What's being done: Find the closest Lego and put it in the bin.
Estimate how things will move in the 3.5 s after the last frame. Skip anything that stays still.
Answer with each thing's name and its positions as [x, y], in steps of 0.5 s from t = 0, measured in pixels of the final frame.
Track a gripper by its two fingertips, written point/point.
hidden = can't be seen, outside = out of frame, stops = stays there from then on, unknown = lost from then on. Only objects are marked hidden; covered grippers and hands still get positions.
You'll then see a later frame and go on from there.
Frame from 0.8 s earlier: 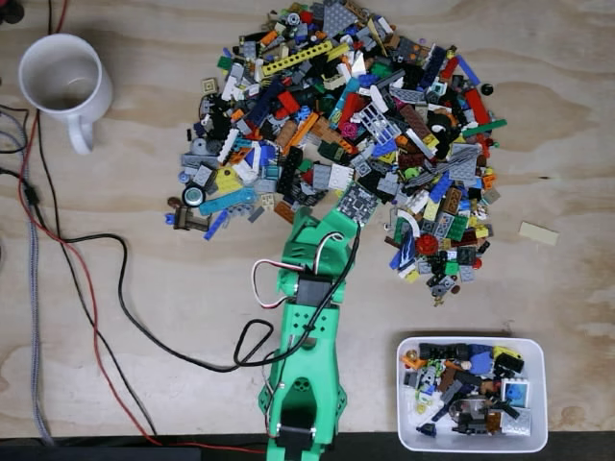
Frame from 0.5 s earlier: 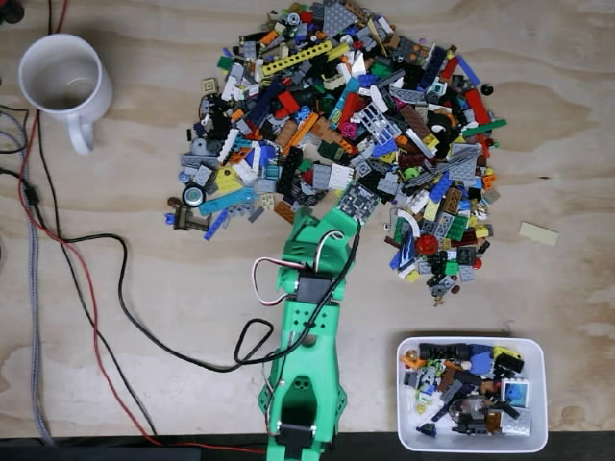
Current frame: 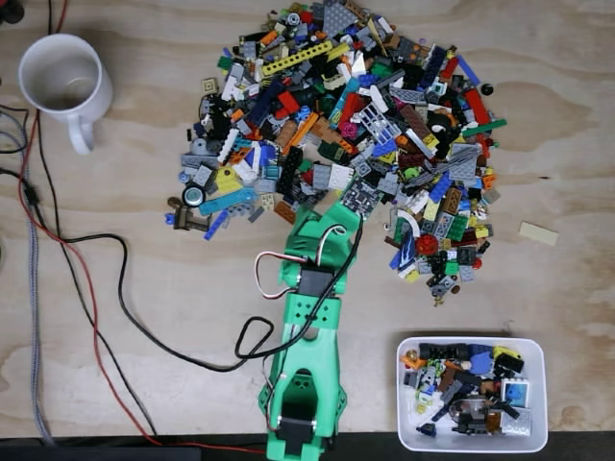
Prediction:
small gray Lego piece: [362, 166] hidden hidden hidden hidden hidden hidden [463, 365]
green robot gripper: [308, 205]/[336, 210] [325, 186]/[350, 196] [341, 168]/[364, 181] [355, 163]/[370, 174] [371, 165]/[381, 174] [454, 317]/[457, 327] [435, 308]/[441, 318] [386, 249]/[399, 259]

